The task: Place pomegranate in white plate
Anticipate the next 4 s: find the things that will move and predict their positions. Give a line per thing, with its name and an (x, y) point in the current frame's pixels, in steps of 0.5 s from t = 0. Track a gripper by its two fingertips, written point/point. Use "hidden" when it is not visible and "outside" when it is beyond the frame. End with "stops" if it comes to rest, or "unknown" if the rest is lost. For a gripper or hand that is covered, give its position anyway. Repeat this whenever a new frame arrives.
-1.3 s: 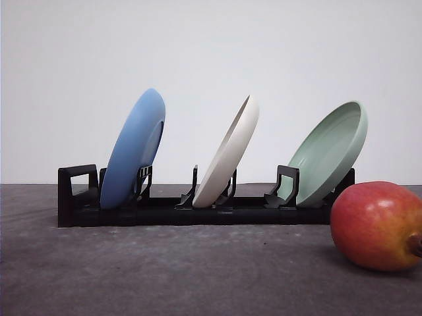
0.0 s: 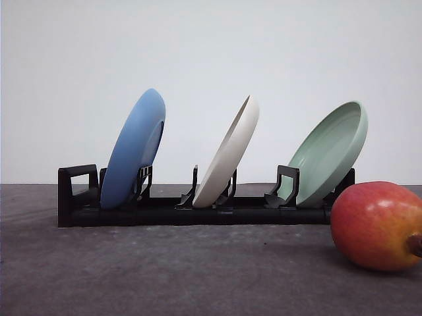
white plate: (226, 152) (226, 152) (226, 152) (226, 152) (226, 152) (232, 99) (179, 57) (154, 141) (140, 255)
robot's left gripper: outside outside (173, 40)/outside (247, 110)/(282, 94) (269, 135)/(269, 135) (271, 81)/(271, 81) outside (173, 176)/(173, 176) (195, 261)/(207, 286)

